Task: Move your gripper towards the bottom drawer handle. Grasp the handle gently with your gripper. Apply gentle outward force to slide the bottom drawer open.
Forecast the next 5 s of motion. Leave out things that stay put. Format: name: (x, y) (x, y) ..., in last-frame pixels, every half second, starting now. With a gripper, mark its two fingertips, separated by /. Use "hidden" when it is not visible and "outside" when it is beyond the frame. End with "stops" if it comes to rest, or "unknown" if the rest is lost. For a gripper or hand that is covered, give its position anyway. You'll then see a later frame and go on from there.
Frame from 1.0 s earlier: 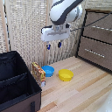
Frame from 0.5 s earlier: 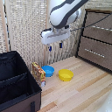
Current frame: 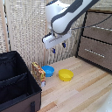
brown fabric drawer: (96, 54) (96, 54) (96, 54) (96, 54) (96, 54) (96, 54) (96, 54) (96, 54) (96, 54) (96, 54) (95, 56)
gripper: (64, 47)/(56, 52) (68, 47)/(60, 53) (72, 46)/(65, 54) (74, 47)/(69, 55) (76, 47)/(72, 55) (83, 47)/(79, 55) (90, 47)/(87, 55) (97, 48)/(94, 56) (99, 50)/(96, 56) (98, 52)/(97, 55) (91, 55)/(90, 56)

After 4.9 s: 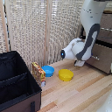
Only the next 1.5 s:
brown fabric drawer: (95, 55) (93, 57) (91, 58) (90, 58)
yellow bowl: (66, 75) (66, 75) (63, 76) (61, 76)
gripper: (93, 55)/(92, 56) (83, 58)/(82, 59) (79, 59)/(78, 61) (77, 49)/(74, 56)

